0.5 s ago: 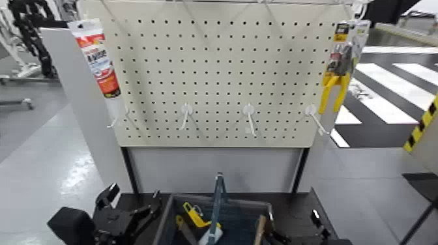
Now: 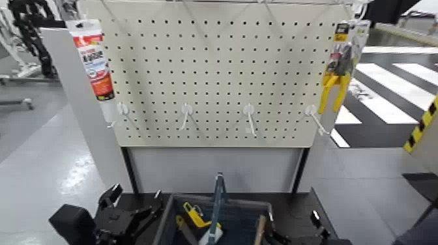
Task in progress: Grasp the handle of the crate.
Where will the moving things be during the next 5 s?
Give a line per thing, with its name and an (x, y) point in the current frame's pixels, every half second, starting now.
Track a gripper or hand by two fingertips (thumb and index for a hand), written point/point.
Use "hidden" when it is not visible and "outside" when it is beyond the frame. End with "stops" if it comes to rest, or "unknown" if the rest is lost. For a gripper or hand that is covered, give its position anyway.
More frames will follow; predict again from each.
grey crate with blue handle: (214, 223) (214, 223) (214, 223) (214, 223) (214, 223) (214, 223) (214, 223) (215, 223) (219, 224) (222, 218) (220, 225)
human hand: outside outside (391, 138)/(397, 140) (388, 142)/(393, 146) (406, 155)/(413, 160) (415, 160)/(421, 167) (391, 151)/(396, 159) (395, 158)/(400, 165) stops
robot's left gripper: (120, 190)/(160, 196) (146, 186)/(178, 194) (163, 190)/(185, 190) (183, 199)/(197, 192) (201, 205)/(207, 193) (215, 205)/(217, 191) (227, 201)/(227, 189) (232, 198)/(232, 197) (235, 202)/(235, 202) (239, 202)/(239, 201) (240, 204)/(240, 204)

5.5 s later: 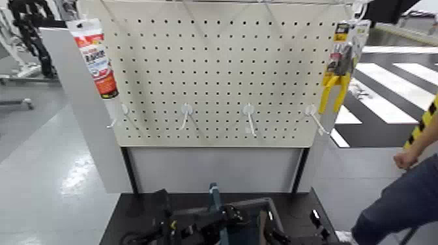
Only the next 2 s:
grey crate with blue handle: (220, 229) (213, 234) stops

